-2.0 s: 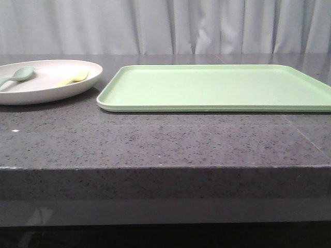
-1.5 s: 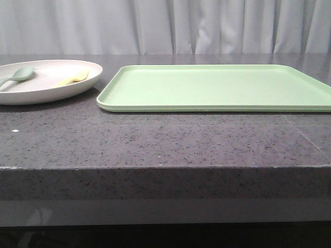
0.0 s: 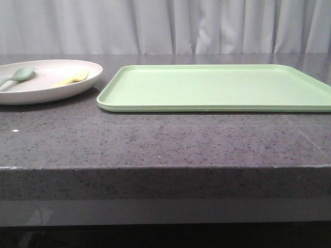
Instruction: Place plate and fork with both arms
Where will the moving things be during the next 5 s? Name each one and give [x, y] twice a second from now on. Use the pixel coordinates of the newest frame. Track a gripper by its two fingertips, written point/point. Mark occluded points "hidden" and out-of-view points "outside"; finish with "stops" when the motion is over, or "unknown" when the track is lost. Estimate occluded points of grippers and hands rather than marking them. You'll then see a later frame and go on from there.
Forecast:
pale pink plate: [40, 82] [40, 82] [40, 82] [40, 82] [40, 82] [40, 82] [40, 82] [48, 60] [85, 37] [169, 18] [197, 58]
yellow fork: [70, 80] [70, 80] [70, 80] [70, 80] [70, 80] [70, 80] [70, 80] [81, 56] [118, 32] [198, 12] [222, 57]
gray-green spoon: [14, 77] [14, 77] [14, 77] [14, 77] [14, 77] [14, 77] [14, 77] [21, 56] [56, 35] [137, 17] [165, 57]
robot's left gripper: outside outside outside outside outside outside outside outside [27, 33]/[28, 32] [117, 15]/[118, 14] [145, 73]/[146, 73]

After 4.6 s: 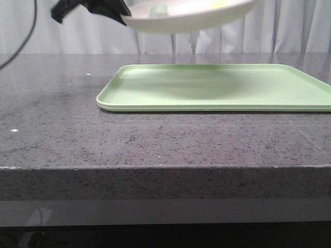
pale pink plate: [190, 13] [199, 72] [199, 78] stops
yellow fork: [219, 7] [222, 73] [223, 78] stops
gray-green spoon: [158, 12] [167, 70] [168, 73] stops
robot's left gripper: [132, 28]/[133, 27] [144, 78]/[146, 77] [142, 83]/[149, 78] [118, 32]/[132, 25] outside outside outside outside stops
robot's right gripper: outside outside outside outside outside outside outside outside [247, 18]/[267, 19] [226, 50]/[246, 51] [228, 63]/[246, 65]

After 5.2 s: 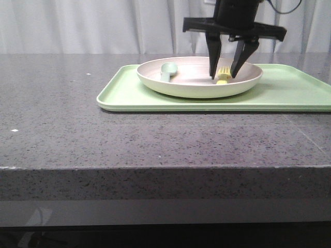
yellow fork: [223, 78] [223, 78] [236, 63] [263, 50] [287, 74] [292, 85] stops
robot's right gripper: [223, 74]/[241, 76] [226, 80]/[236, 81] [228, 73]/[237, 74] [278, 32]/[288, 33] [297, 73]/[306, 74] [289, 82]/[305, 84] [284, 39]/[305, 41] outside outside outside outside

